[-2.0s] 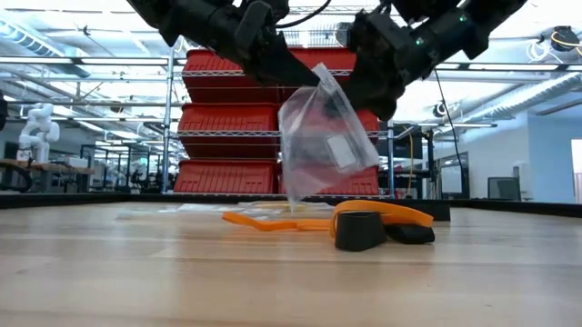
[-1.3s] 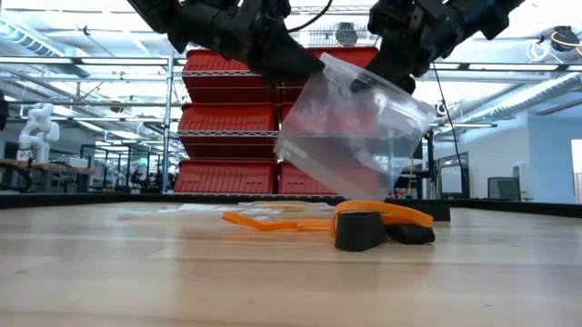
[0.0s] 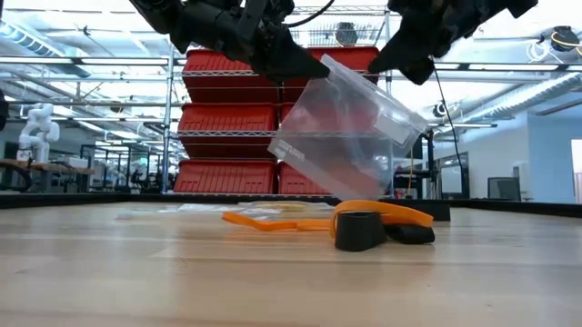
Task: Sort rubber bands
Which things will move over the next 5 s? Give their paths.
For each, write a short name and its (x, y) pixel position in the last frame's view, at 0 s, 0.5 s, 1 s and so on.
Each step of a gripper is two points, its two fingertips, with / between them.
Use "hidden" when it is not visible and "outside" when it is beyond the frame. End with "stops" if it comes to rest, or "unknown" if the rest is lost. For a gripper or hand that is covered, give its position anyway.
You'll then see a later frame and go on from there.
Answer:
clear zip bag: (348, 132) (345, 133) (341, 134) (338, 136) (335, 134) (324, 127) (322, 131) (329, 142) (332, 148) stops
black rubber band: (418, 210) (418, 210) (418, 210) (418, 210) (418, 210) (418, 210) (418, 210) (418, 210) (418, 210) (429, 199) (390, 123)
robot's left gripper: (326, 75)/(326, 74) (324, 79)/(324, 79) (325, 79)/(325, 79) (324, 82)/(324, 82) (323, 83)/(323, 83) (328, 74)/(328, 74) (322, 86)/(322, 86) (318, 93)/(318, 93) (317, 97)/(317, 97) (314, 102)/(314, 102) (314, 101)/(314, 101)
robot's right gripper: (368, 70)/(368, 71) (360, 90)/(360, 90) (348, 98)/(348, 98) (333, 110)/(333, 110) (310, 111)/(316, 119) (315, 120)/(315, 121) (321, 109)/(325, 120) (364, 58)/(363, 78) (436, 162)/(423, 167) (439, 221)/(432, 219) (380, 112)/(380, 112)

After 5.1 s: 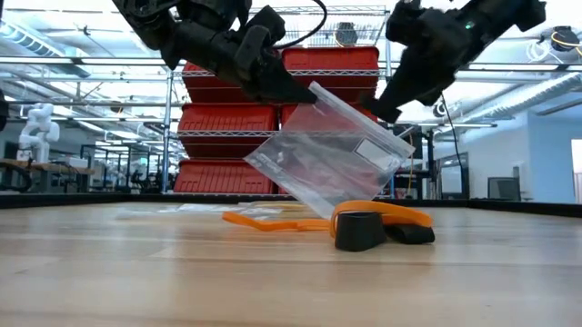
clear zip bag: (329, 152) (326, 152) (318, 152) (323, 144) (327, 134) (350, 130) (344, 131) (342, 131) (344, 133) (346, 132) (347, 129)
black rubber band: (379, 108) (362, 110) (349, 108) (344, 106) (342, 105) (355, 112) (347, 124) (347, 133) (347, 138) (348, 139) (351, 135)
black rubber band: (409, 233) (409, 233) (409, 233) (409, 233) (409, 233) (409, 233) (409, 233) (409, 234) (406, 218) (379, 106) (373, 76)
orange rubber band: (381, 219) (381, 219) (381, 219) (381, 219) (381, 219) (381, 219) (381, 219) (381, 219) (377, 219) (354, 220) (354, 220)
robot's left gripper: (314, 101)/(314, 101) (314, 101)/(314, 101) (317, 97)/(317, 97) (318, 93)/(318, 93) (322, 84)/(322, 84) (324, 79)/(324, 79) (322, 82)/(322, 82) (323, 77)/(323, 77) (323, 78)/(323, 78) (323, 78)/(323, 78) (324, 74)/(324, 74)
robot's right gripper: (375, 111)/(375, 111) (359, 115)/(359, 115) (343, 114)/(344, 117) (342, 113)/(343, 113) (332, 100)/(334, 104) (365, 77)/(364, 86) (412, 86)/(405, 109) (396, 186)/(393, 204) (409, 212)/(409, 213) (387, 83)/(387, 83) (380, 48)/(380, 48)

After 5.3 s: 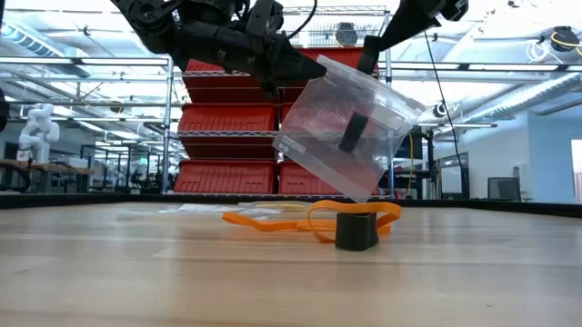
clear zip bag: (348, 127) (329, 123) (332, 126) (325, 127) (316, 126) (323, 127) (332, 128) (338, 129) (339, 122) (348, 93) (348, 110)
black rubber band: (353, 133) (328, 137) (332, 141) (325, 143) (316, 144) (325, 145) (339, 146) (346, 147) (346, 140) (353, 112) (351, 137)
black rubber band: (368, 56) (352, 78) (348, 80) (341, 94) (335, 99) (340, 105) (348, 113) (352, 118) (356, 119) (378, 121) (373, 145)
robot's left gripper: (325, 73)/(325, 73) (326, 69)/(326, 69) (324, 74)/(324, 74) (324, 74)/(324, 74) (325, 74)/(325, 74) (326, 71)/(326, 71) (324, 75)/(324, 75) (323, 75)/(323, 75) (321, 75)/(321, 75) (326, 51)/(326, 51) (333, 67)/(333, 67)
robot's right gripper: (379, 47)/(379, 47) (366, 73)/(366, 73) (358, 61)/(358, 61) (350, 80)/(350, 80) (338, 84)/(341, 85) (347, 80)/(351, 83) (417, 90)/(418, 93) (397, 125)/(407, 131) (391, 133)/(392, 133) (386, 63)/(386, 64) (383, 82)/(383, 82)

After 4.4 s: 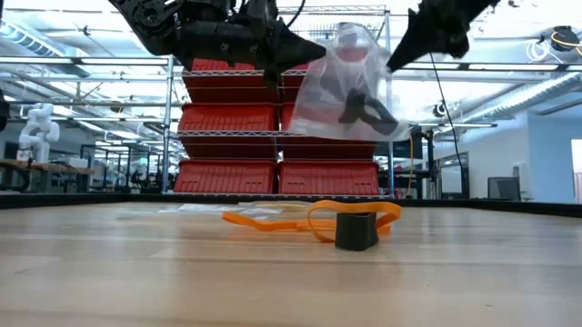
clear zip bag: (348, 89) (347, 107) (349, 119) (350, 130) (349, 134) stops
black rubber band: (353, 106) (353, 134) (345, 146) (336, 157) (332, 163) (331, 165) stops
black rubber band: (378, 115) (376, 142) (364, 157) (353, 171) (348, 177) stops
black rubber band: (356, 231) (356, 231) (356, 231) (356, 231) (356, 231) (356, 231) (355, 231) (355, 231) (340, 203) (335, 122) (366, 58)
orange rubber band: (354, 220) (354, 220) (354, 220) (354, 220) (354, 220) (346, 199) (357, 195) (382, 220) stops
robot's left gripper: (325, 55)/(325, 55) (333, 63)/(333, 63) (326, 82)/(326, 82) stops
robot's right gripper: (387, 70)/(387, 70) (382, 81)/(382, 81) (410, 64)/(411, 73) (438, 89)/(430, 109) (397, 199)/(398, 217) (380, 192)/(381, 193) (375, 166)/(377, 173) (387, 182)/(357, 181) (375, 229)/(350, 222) (345, 82)/(345, 83) (375, 62)/(375, 62)

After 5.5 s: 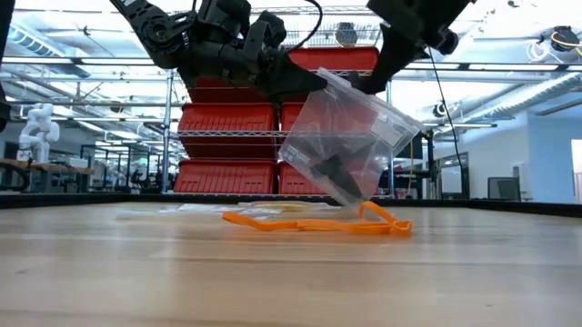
clear zip bag: (349, 135) (349, 137) (349, 139) (349, 141) (361, 161) (373, 181) (380, 194) (379, 199) (378, 203) (380, 164) (382, 154)
black rubber band: (327, 168) (328, 170) (329, 172) (330, 174) (338, 186) (346, 197) (351, 204) (354, 206) (356, 208) (359, 177) (361, 170)
black rubber band: (346, 182) (348, 183) (350, 185) (352, 186) (356, 194) (361, 201) (364, 206) (365, 207) (365, 209) (364, 187) (367, 182)
black rubber band: (366, 84) (364, 109) (363, 135) (361, 161) (354, 177) (346, 192) (341, 202) (339, 204) (337, 205) (339, 181) (341, 175)
robot's left gripper: (326, 85)/(326, 85) (326, 85)/(326, 85) (326, 85)/(326, 85) (325, 90)/(325, 90) (319, 108)/(319, 108) (361, 158)/(361, 159) (388, 128)/(391, 121) (351, 112)/(345, 97) (337, 121)/(332, 108) (336, 124)/(332, 111) (350, 113)/(345, 101)
robot's right gripper: (371, 84)/(371, 84) (370, 88)/(370, 88) (352, 90)/(358, 92) (386, 73)/(389, 75) (461, 144)/(461, 144) (462, 138)/(462, 138) (456, 149)/(459, 150) (424, 196)/(449, 207) (410, 209)/(411, 209) (373, 118)/(373, 119) (375, 102)/(375, 102)

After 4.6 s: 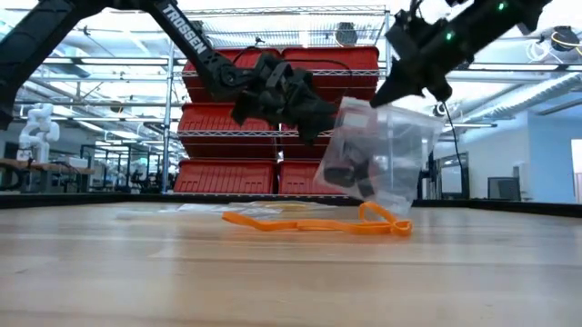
clear zip bag: (380, 154) (382, 154) (383, 155) (387, 153) (386, 153) (381, 149) (382, 142) (381, 141) (377, 144) (367, 176) (361, 198)
black rubber band: (359, 169) (361, 170) (363, 172) (364, 171) (363, 169) (357, 163) (355, 158) (355, 158) (353, 159) (349, 185) (348, 201)
black rubber band: (364, 182) (367, 182) (369, 183) (373, 183) (372, 181) (365, 176) (366, 172) (367, 172) (364, 174) (362, 192) (361, 203)
black rubber band: (339, 175) (342, 175) (344, 177) (346, 176) (344, 174) (338, 167) (340, 163) (341, 164) (337, 164) (337, 188) (338, 201)
robot's left gripper: (341, 122)/(336, 109) (352, 112)/(346, 100) (350, 108)/(350, 107) (353, 104)/(353, 104) (355, 101)/(355, 101) (355, 98)/(354, 98) (353, 90)/(353, 90) (352, 91)/(352, 91) (352, 92)/(352, 92) (366, 115)/(367, 112) (342, 99)/(342, 97)
robot's right gripper: (371, 105)/(371, 105) (375, 102)/(375, 102) (374, 102)/(374, 102) (358, 84)/(363, 90) (355, 93)/(355, 94) (362, 99)/(362, 99) (383, 86)/(383, 87) (422, 107)/(422, 108) (443, 118)/(443, 119) (435, 104)/(438, 110) (387, 152)/(388, 153)

